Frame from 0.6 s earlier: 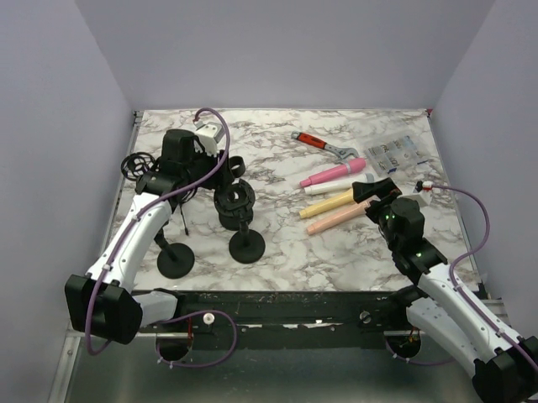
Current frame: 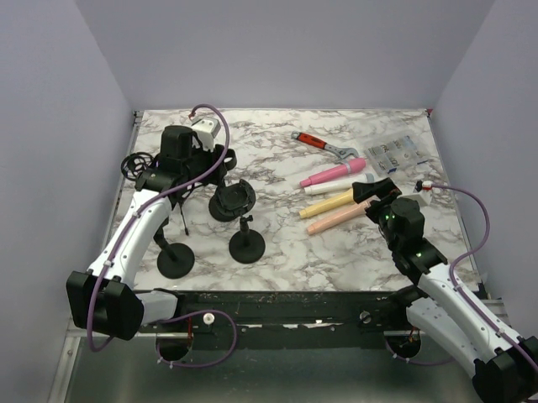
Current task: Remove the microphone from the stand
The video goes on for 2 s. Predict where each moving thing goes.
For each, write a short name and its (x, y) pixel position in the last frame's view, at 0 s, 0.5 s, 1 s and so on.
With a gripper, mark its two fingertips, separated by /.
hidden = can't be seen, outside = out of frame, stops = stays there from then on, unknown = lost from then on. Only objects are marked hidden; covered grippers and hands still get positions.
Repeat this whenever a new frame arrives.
robot's left gripper: (210, 166)/(225, 170) (204, 157)/(230, 164) (196, 149)/(227, 156) (159, 141)/(197, 152) (102, 175)/(149, 189)
robot's right gripper: (357, 183)/(374, 200) (357, 183)/(375, 200) (363, 173)/(385, 188) (406, 149)/(432, 166) (458, 156)/(488, 174)

